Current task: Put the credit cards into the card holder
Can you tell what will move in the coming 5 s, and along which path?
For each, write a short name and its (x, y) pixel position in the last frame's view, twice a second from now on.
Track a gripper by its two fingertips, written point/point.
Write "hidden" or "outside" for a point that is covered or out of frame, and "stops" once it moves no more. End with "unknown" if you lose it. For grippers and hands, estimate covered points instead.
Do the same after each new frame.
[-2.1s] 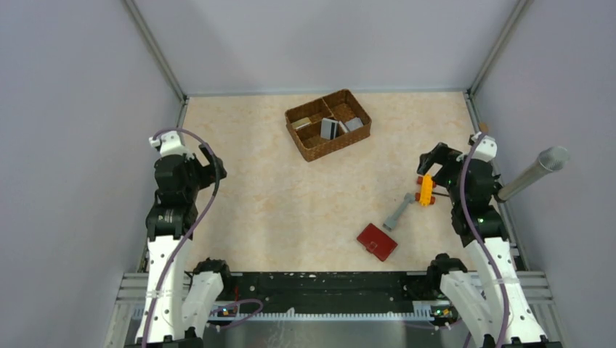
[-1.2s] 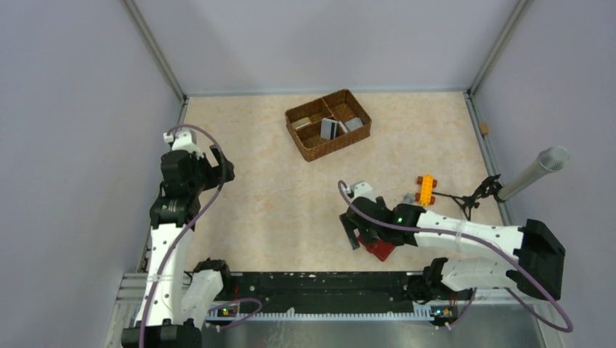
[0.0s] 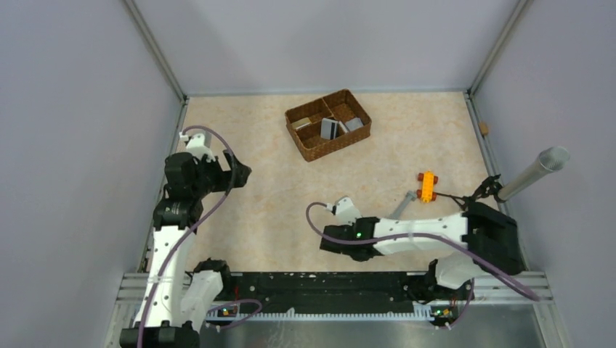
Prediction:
red card holder: hidden (316, 210) (316, 202) (317, 202) (321, 195) (322, 208) (322, 215) (320, 219) (319, 214) (316, 206) (314, 204)
robot's left gripper: (224, 172)/(249, 169) (278, 182)/(290, 193) (295, 200)/(296, 217) (312, 214)/(310, 219) (318, 204)/(318, 204) (318, 217)/(318, 217) (320, 224)/(320, 224) (317, 228)/(317, 228) (316, 222)/(316, 222) (306, 204)/(306, 204) (309, 209)/(309, 209)
robot's right gripper: (364, 237)/(365, 237) (322, 209)/(323, 209) (325, 201)/(325, 200) (324, 206)/(324, 206) (338, 196)/(342, 183) (333, 208)/(335, 200) (330, 219)/(331, 212) (326, 224)/(326, 222) (322, 231)/(322, 231) (318, 217)/(327, 201) (324, 201)/(341, 197)

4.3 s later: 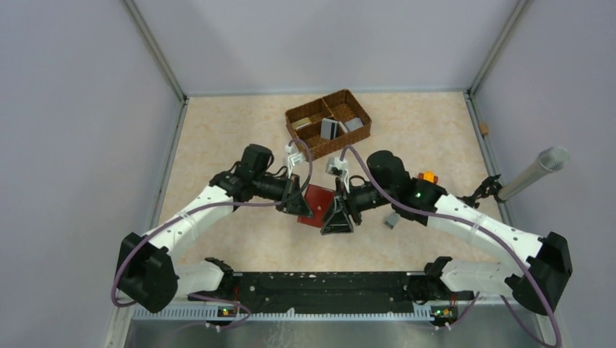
red card holder: (317, 207) (314, 205) (312, 203) (310, 209) (314, 210) (322, 211) (323, 213) (325, 213) (327, 213) (330, 210) (335, 209)
robot's left gripper: (312, 214)/(313, 214) (308, 207)/(308, 207) (311, 207)/(312, 207) (309, 218)/(309, 218) (305, 216)/(312, 216) (295, 223)/(314, 221) (300, 212)/(319, 215) (299, 213)/(319, 219) (301, 213)/(320, 219) (298, 203)/(318, 212) (306, 198)/(323, 206)
robot's right gripper: (320, 230)/(322, 220) (322, 206)/(338, 200) (328, 201)/(335, 200) (328, 205)/(334, 204) (327, 210)/(327, 210) (329, 220)/(329, 220) (329, 222)/(329, 222) (330, 222)/(330, 222) (331, 223)/(332, 223) (332, 224)/(332, 224) (333, 228)/(333, 228)

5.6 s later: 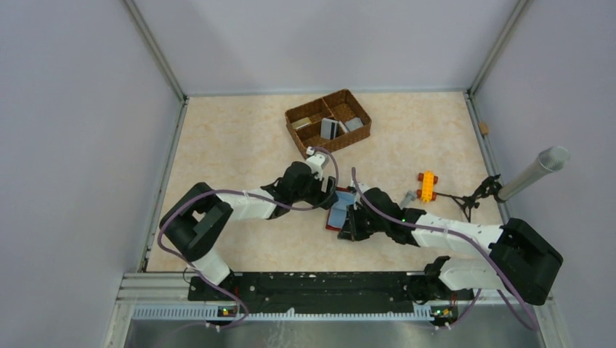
red card holder: (342, 210) (343, 211) (345, 211) (348, 210) (345, 213) (343, 213) (344, 213) (340, 213) (335, 214) (327, 217) (326, 217)
robot's left gripper: (319, 190)/(337, 198) (326, 188)/(345, 197) (335, 192)/(346, 198) (338, 194)/(340, 195) (324, 204)/(326, 204) (305, 211)/(321, 212) (318, 189)/(339, 196) (324, 189)/(341, 196) (317, 202)/(328, 206) (303, 214)/(318, 214) (290, 201)/(313, 198)
robot's right gripper: (339, 235)/(339, 235) (340, 237)/(341, 237) (341, 236)/(342, 236) (349, 238)/(363, 236) (352, 213)/(367, 215) (353, 221)/(367, 223) (357, 224)/(370, 227) (355, 223)/(366, 227) (350, 216)/(358, 218) (340, 203)/(354, 204) (341, 169)/(364, 163)

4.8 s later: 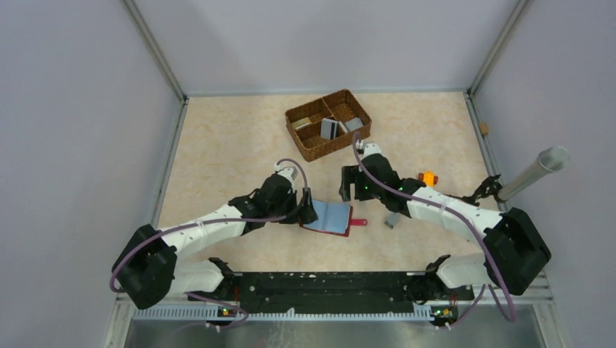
robot's left gripper: (292, 216)/(316, 216) (262, 173)/(286, 167) (237, 164)/(263, 160) (237, 165)/(263, 161) (237, 165)/(263, 162) (238, 167)/(265, 163) stops
robot's right gripper: (341, 190)/(362, 186) (339, 144)/(360, 138) (335, 134)/(353, 128) (333, 132)/(349, 125) (333, 133)/(344, 128) (335, 132)/(343, 128) (338, 130)/(343, 128) stops

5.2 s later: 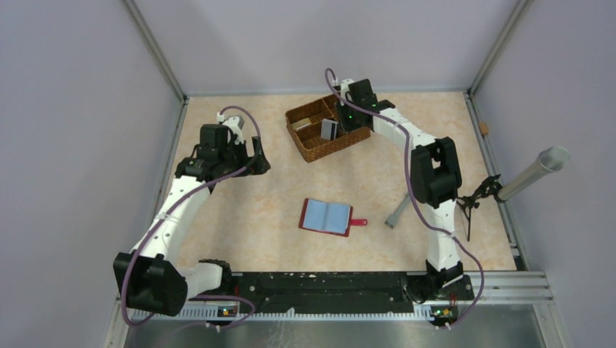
silver credit card: hidden hidden (349, 122) (356, 118) (359, 126) (336, 194) (333, 216) (330, 213) (327, 197) (325, 190) (327, 196)
robot's left gripper: (243, 169)/(268, 166) (243, 169)/(268, 166) (243, 169)/(268, 166) (243, 169)/(268, 166) (251, 168)/(275, 169) (310, 195)/(320, 211) (327, 225)/(327, 225) (329, 211)/(329, 211) (324, 193)/(324, 193) (322, 186)/(322, 186) (317, 187)/(324, 190)
robot's right gripper: (339, 129)/(342, 127) (339, 127)/(342, 126) (345, 125)/(345, 125) (355, 116)/(355, 115) (366, 117)/(366, 117) (340, 194)/(340, 194) (335, 206)/(335, 204) (332, 207)/(338, 202) (339, 197)/(344, 193) (333, 188)/(334, 186) (330, 179)/(330, 179)

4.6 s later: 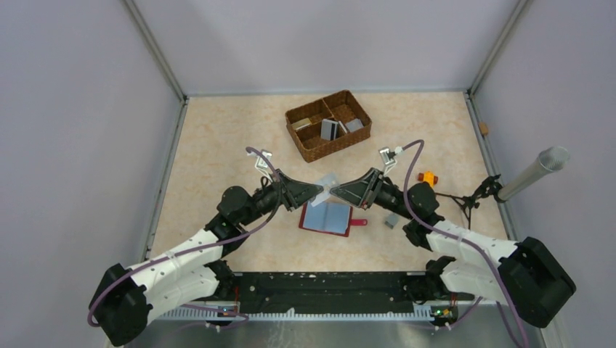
silver credit card: (324, 189) (328, 199) (332, 210) (332, 217) (330, 217) (329, 214) (327, 207) (327, 206) (328, 213) (330, 219) (332, 223)
robot's left gripper: (322, 186)/(322, 186) (312, 188)/(323, 193) (322, 201)/(326, 206) (329, 211)/(330, 215) (334, 214)/(334, 214) (333, 210)/(333, 210) (328, 202)/(328, 202) (328, 199)/(328, 199) (304, 202)/(320, 201) (295, 213)/(309, 212) (296, 217)/(308, 216)
robot's right gripper: (331, 188)/(331, 187) (335, 173)/(335, 173) (339, 204)/(339, 204) (339, 210)/(339, 210) (335, 209)/(335, 209) (332, 209)/(334, 204) (333, 211)/(336, 207) (328, 206)/(328, 206) (331, 214)/(331, 214) (333, 223)/(333, 223) (333, 225)/(333, 225)

